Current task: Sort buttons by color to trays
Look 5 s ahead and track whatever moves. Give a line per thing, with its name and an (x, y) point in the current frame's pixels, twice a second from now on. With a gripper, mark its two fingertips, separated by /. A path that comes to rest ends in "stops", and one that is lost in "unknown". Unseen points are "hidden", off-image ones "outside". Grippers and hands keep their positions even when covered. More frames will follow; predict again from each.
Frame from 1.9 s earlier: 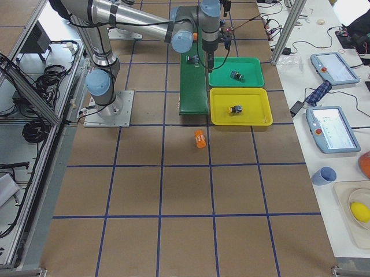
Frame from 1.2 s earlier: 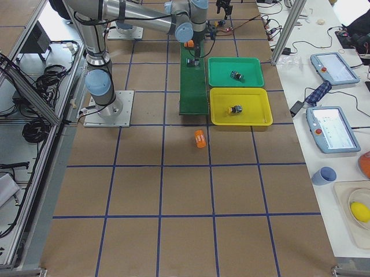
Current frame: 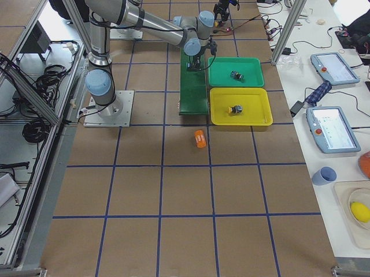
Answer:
green push button: (193, 67) (205, 67) (218, 67) (227, 69) (228, 73) (229, 76) (229, 78) stops
yellow push button: (220, 24) (213, 22) (206, 21) (199, 21) (192, 24) hidden hidden hidden hidden (192, 33) (192, 35)
orange cylinder: (190, 49) (190, 51) (190, 52) (190, 54) (190, 56) (190, 58) (191, 60) (191, 62) (191, 64) (191, 67) (191, 69)
robot's left gripper: (215, 21)/(221, 26) (218, 23)/(220, 26) (211, 18)/(213, 20) (194, 22)/(196, 24) (191, 29)/(191, 31) (191, 30)/(192, 33) (192, 24)/(194, 30) (192, 14)/(194, 20) outside/(192, 1) outside outside
robot's right gripper: (194, 66)/(194, 71) (198, 65)/(198, 69) (217, 63)/(218, 67) (230, 69)/(230, 73) (228, 67)/(229, 75) (221, 58)/(221, 68) (217, 54)/(217, 64) (217, 53)/(216, 63) (216, 50)/(216, 60) (211, 43)/(210, 53) (208, 42)/(207, 53)

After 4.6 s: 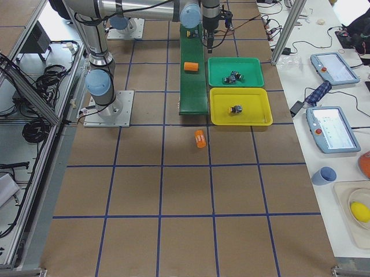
yellow push button: (192, 33) (192, 35) (192, 37) (193, 39) (193, 40) (193, 42) (193, 44) (193, 46) (193, 48) (193, 50) (194, 51)
orange cylinder: (191, 67) (191, 69) (191, 71) (191, 73) (191, 75) (191, 77) (191, 79) (191, 82) (191, 84) (191, 86) (191, 89)
robot's right gripper: (210, 42)/(210, 53) (207, 43)/(206, 53) (203, 41)/(202, 52) (202, 41)/(201, 52) (201, 42)/(200, 53) (200, 43)/(199, 53) (199, 43)/(198, 53) (199, 43)/(198, 54) (198, 43)/(197, 53) (193, 41)/(192, 52) (189, 43)/(188, 53)

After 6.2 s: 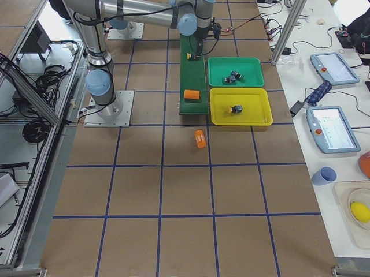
yellow push button: (193, 57) (193, 58) (193, 60) (194, 61) (195, 61) (197, 61) (212, 62) (221, 73) (229, 85) (237, 97) (238, 99)
orange cylinder: (192, 95) (192, 97) (192, 99) (192, 101) (192, 103) (192, 105) (192, 104) (193, 100) (194, 97) (194, 93) (195, 90)
robot's right gripper: (197, 50)/(197, 60) (196, 51)/(196, 61) (194, 51)/(195, 62) (193, 55)/(194, 65) (193, 60)/(194, 67) (198, 59)/(199, 64) (214, 61)/(214, 66) (232, 75)/(233, 80) (239, 84)/(240, 90) (240, 89)/(240, 97) (238, 83)/(240, 95)

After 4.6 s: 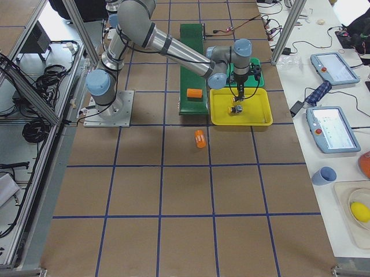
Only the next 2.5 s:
robot's right gripper: (240, 89)/(241, 98) (237, 81)/(238, 93) (225, 69)/(226, 82) (208, 57)/(208, 69) (194, 45)/(193, 58) (191, 41)/(191, 53)

